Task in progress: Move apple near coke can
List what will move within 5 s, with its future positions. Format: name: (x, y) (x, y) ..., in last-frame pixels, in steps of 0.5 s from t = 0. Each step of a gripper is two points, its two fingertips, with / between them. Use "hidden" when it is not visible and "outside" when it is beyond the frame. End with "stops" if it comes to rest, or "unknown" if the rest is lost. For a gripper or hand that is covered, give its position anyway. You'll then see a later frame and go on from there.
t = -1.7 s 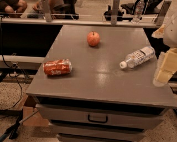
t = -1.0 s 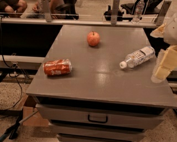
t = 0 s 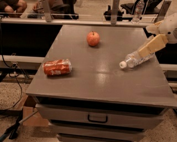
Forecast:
robot gripper with yellow fingers: (136, 56)/(147, 28) (129, 52)/(145, 26) (125, 51)/(143, 26) (121, 51)/(139, 26) (116, 51)/(133, 28) (109, 52)/(127, 29) (102, 51)/(120, 30) (96, 50)/(113, 29) (93, 47)/(108, 28) (90, 45)/(102, 30) (88, 42)/(96, 32)

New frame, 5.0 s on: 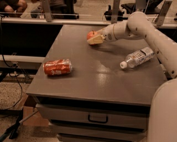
red apple: (93, 38) (95, 36) (96, 40) (95, 46) (93, 49) (91, 50) (87, 55) (82, 61) (80, 64) (80, 67) (79, 68)
robot gripper with yellow fingers: (88, 42)/(96, 32) (91, 40)/(98, 30) (92, 44)/(98, 33) (92, 51)/(96, 38) (91, 55)/(94, 40) (89, 57)/(92, 42) (84, 62)/(87, 46) (80, 69)/(82, 52) (78, 72)/(80, 55) (77, 74)/(80, 58) (77, 76)/(79, 59)

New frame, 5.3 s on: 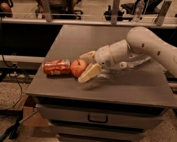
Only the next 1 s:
robot gripper with yellow fingers: (80, 80)/(80, 57) (88, 79)/(91, 47) (99, 70)/(107, 36)

